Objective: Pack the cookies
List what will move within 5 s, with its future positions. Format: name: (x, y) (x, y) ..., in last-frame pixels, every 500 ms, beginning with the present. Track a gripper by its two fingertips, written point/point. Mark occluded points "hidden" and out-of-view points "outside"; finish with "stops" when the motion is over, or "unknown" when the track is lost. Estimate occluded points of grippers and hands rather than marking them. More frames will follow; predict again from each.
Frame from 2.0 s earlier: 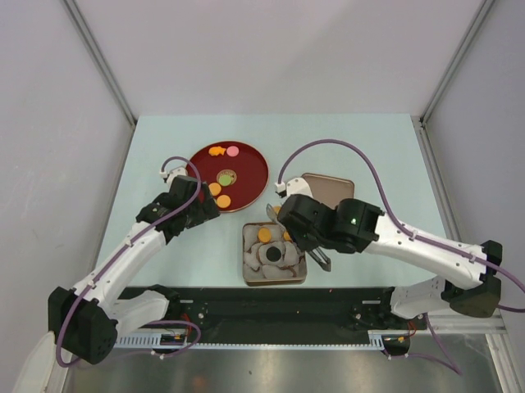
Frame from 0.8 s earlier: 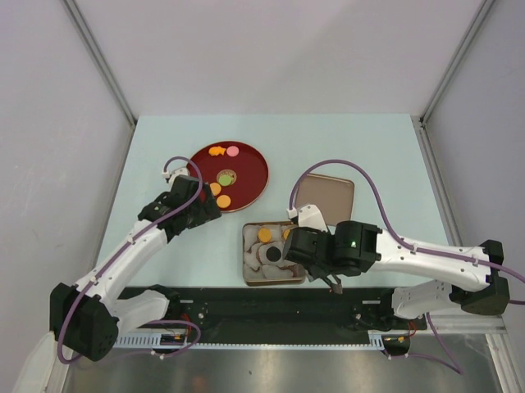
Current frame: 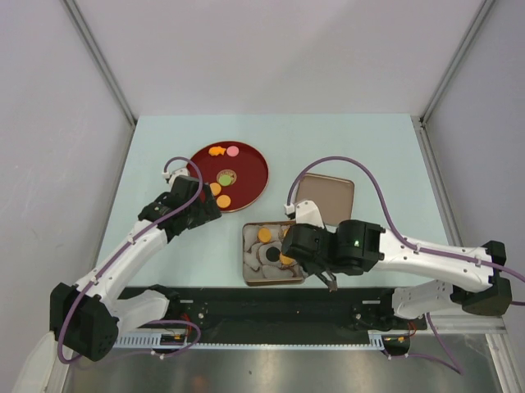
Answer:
metal tongs: (308, 261) (268, 213) (234, 206) (234, 205) (237, 207) (239, 210) (239, 211) (242, 208) (246, 203) (259, 198) (288, 232)
round orange cookie: (223, 201) (223, 201) (223, 201) (223, 201) (223, 201) (223, 201) hidden hidden hidden (240, 183) hidden
robot's left gripper: (189, 222)/(216, 212) (183, 218)/(210, 207) (176, 217)/(203, 203) (176, 221)/(202, 207) (177, 221)/(203, 208) stops
robot's right gripper: (303, 263)/(317, 256) (264, 217)/(277, 211) (231, 213)/(242, 206) (232, 212)/(242, 204) (238, 215)/(248, 207) (235, 216)/(246, 207) (238, 221)/(248, 211) (240, 219)/(251, 209) (245, 215)/(253, 208) (256, 200)/(264, 194) (289, 232)/(298, 224)

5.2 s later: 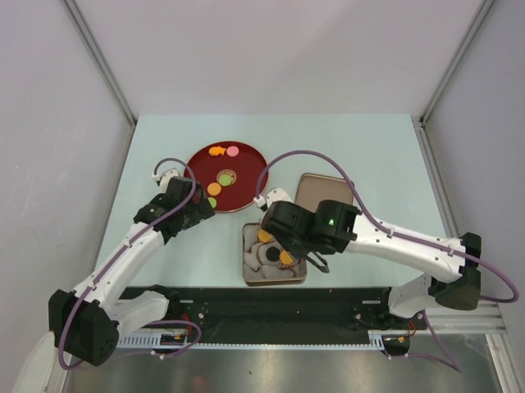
metal tongs: (297, 247) (289, 266) (284, 267) (279, 254) (275, 241) (273, 239) (272, 238) (290, 219) (339, 173) (375, 164) (376, 183)
round orange cookie: hidden (257, 242) hidden hidden (249, 222) (249, 222) (248, 238) stops
robot's left gripper: (182, 223)/(208, 211) (185, 223)/(211, 211) (187, 224)/(212, 212) (187, 224)/(213, 212) (187, 224)/(213, 212) (187, 224)/(213, 212) (187, 224)/(213, 212) (187, 224)/(213, 212) (189, 224)/(215, 212) (195, 224)/(220, 213) (197, 224)/(222, 213)
robot's right gripper: (292, 247)/(301, 239) (286, 267)/(295, 259) (278, 280)/(286, 271) (278, 255)/(286, 247) (273, 246)/(281, 239) (273, 245)/(281, 238) (271, 247)/(283, 237) (284, 225)/(293, 220) (338, 170)/(343, 171) (370, 174)/(374, 176) (371, 189)/(377, 192)

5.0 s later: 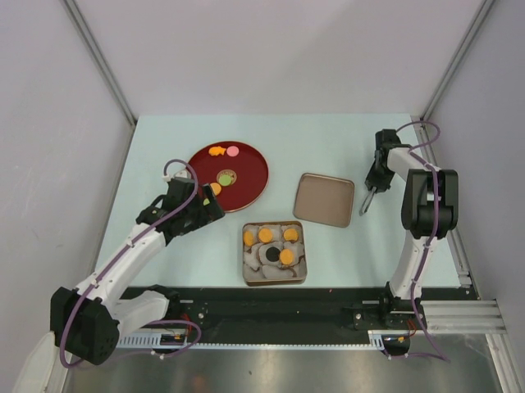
metal tongs: (376, 183) (360, 171) (353, 162) (370, 173) (383, 185) stops
square bronze tin lid: (324, 200) (324, 200) (324, 200) (324, 200) (324, 200) (324, 200) (324, 200) (324, 200) (323, 196) (321, 175) (303, 177)
robot's left gripper: (197, 224)/(222, 213) (199, 222)/(224, 212) (199, 223)/(224, 212) (199, 223)/(224, 213) (199, 223)/(224, 213) (199, 223)/(224, 213) (199, 223)/(225, 213) (200, 223)/(225, 213) (200, 223)/(225, 213) (200, 224)/(225, 215) (221, 204)/(243, 196)
robot's right gripper: (372, 190)/(377, 192) (361, 175)/(379, 183) (344, 168)/(364, 174) (367, 187)/(384, 195) (369, 186)/(391, 198) (351, 170)/(376, 179) (341, 196)/(362, 201) (344, 201)/(353, 203) (353, 202)/(353, 202) (354, 176)/(354, 176) (338, 180)/(338, 180)

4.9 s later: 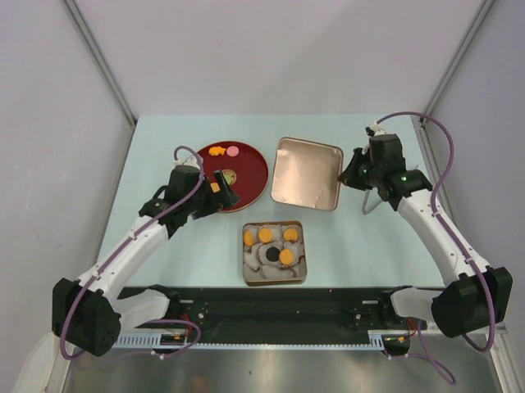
square bronze tin lid: (307, 174) (291, 189) (278, 197) (273, 200) (267, 192) (252, 164) (258, 173) (272, 183) (279, 185) (295, 177) (304, 169)
robot's left gripper: (214, 208)/(238, 199) (234, 184)/(253, 181) (243, 181)/(258, 181) (254, 182)/(256, 182) (254, 182)/(255, 182) (247, 163)/(248, 164) (275, 179)/(276, 179) (290, 193)/(290, 194) (293, 198)/(293, 199) (287, 190)/(292, 202) (224, 174)/(249, 186)
robot's right gripper: (341, 178)/(341, 178) (322, 192)/(322, 192) (309, 197)/(309, 197) (306, 195)/(308, 195) (303, 177)/(327, 181) (317, 163)/(335, 175) (309, 167)/(326, 178) (306, 169)/(322, 180) (301, 174)/(303, 175) (315, 167)/(317, 169) (327, 159)/(328, 161)

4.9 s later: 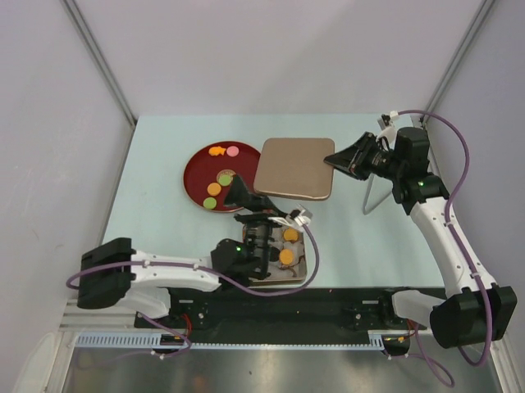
square bronze tin lid: (294, 168) (335, 173) (326, 177) (314, 164) (307, 159) (299, 162) (294, 172) (295, 176) (299, 175) (297, 174) (294, 172)
robot's left gripper: (238, 174)/(260, 187) (208, 181)/(235, 191) (189, 182)/(220, 186) (192, 138)/(229, 134) (257, 176)/(272, 173) (283, 182)/(281, 172) (291, 166)/(285, 155) (300, 166)/(294, 156) (295, 166)/(291, 157) (286, 166)/(283, 158) (279, 165)/(277, 158)
robot's right gripper: (327, 160)/(329, 161) (330, 161)/(330, 161) (322, 163)/(322, 163) (311, 148)/(311, 148) (306, 146)/(306, 146) (300, 152)/(300, 152) (295, 160)/(295, 160) (295, 166)/(295, 166) (307, 167)/(307, 167) (307, 165)/(307, 165) (310, 163)/(310, 163)

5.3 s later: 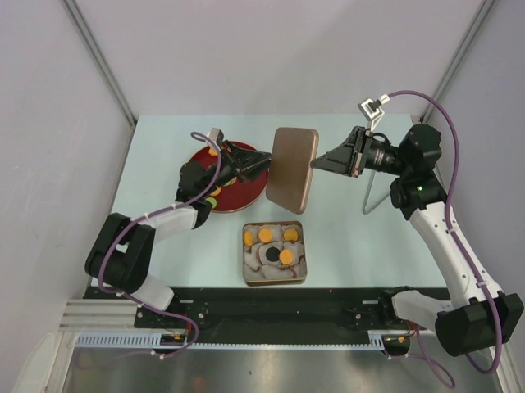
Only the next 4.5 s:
square bronze tin lid: (292, 170) (292, 169) (291, 168) (294, 165) (303, 156) (317, 148) (325, 149) (329, 150) (324, 150) (319, 151)
robot's left gripper: (274, 161)/(272, 154) (273, 159)/(271, 154) (271, 158)/(270, 155) (275, 163)/(272, 155) (283, 165)/(280, 154) (291, 168)/(286, 155) (283, 179)/(280, 165) (260, 149)/(284, 161) (262, 181)/(291, 197) (273, 174)/(302, 189)
robot's right gripper: (311, 162)/(311, 162) (311, 163)/(311, 163) (310, 164)/(310, 164) (312, 156)/(312, 156) (316, 143)/(316, 143) (320, 128)/(320, 128) (328, 123)/(328, 123) (330, 128)/(330, 128) (326, 127)/(326, 127) (321, 127)/(321, 127)

